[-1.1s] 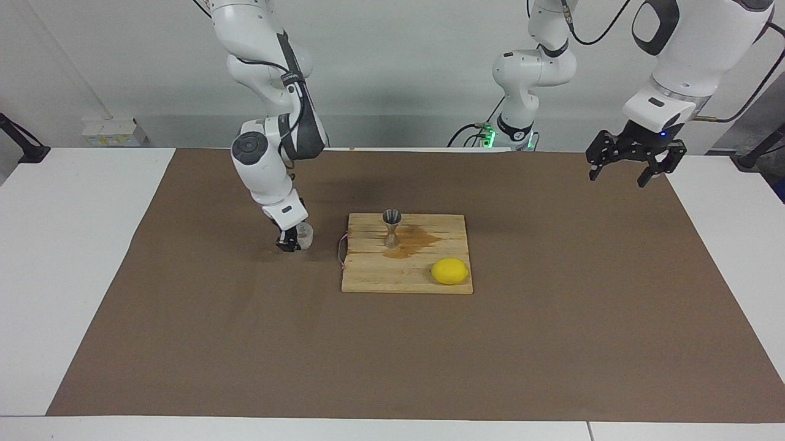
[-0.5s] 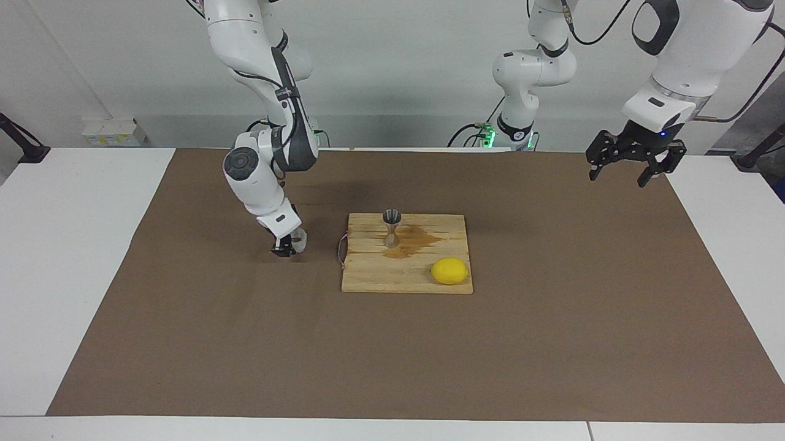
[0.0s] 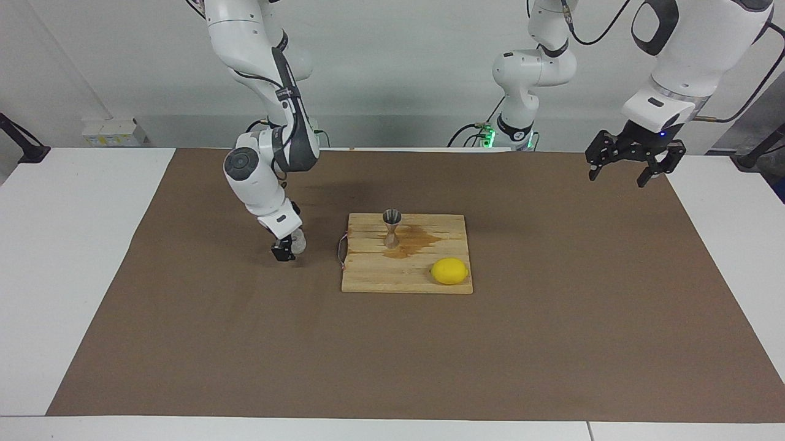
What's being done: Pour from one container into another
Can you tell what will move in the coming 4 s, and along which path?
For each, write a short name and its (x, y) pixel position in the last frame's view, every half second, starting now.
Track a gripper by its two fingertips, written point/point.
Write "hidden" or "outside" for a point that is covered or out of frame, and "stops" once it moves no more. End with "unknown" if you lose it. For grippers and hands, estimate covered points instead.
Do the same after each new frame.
robot's right gripper: (292, 258)/(298, 230) (282, 247)/(293, 219) (244, 227)/(265, 199) (211, 215)/(245, 191) (212, 204)/(255, 190) (216, 175)/(260, 174) (217, 172)/(259, 175) (218, 173)/(260, 176) (215, 178)/(257, 181)

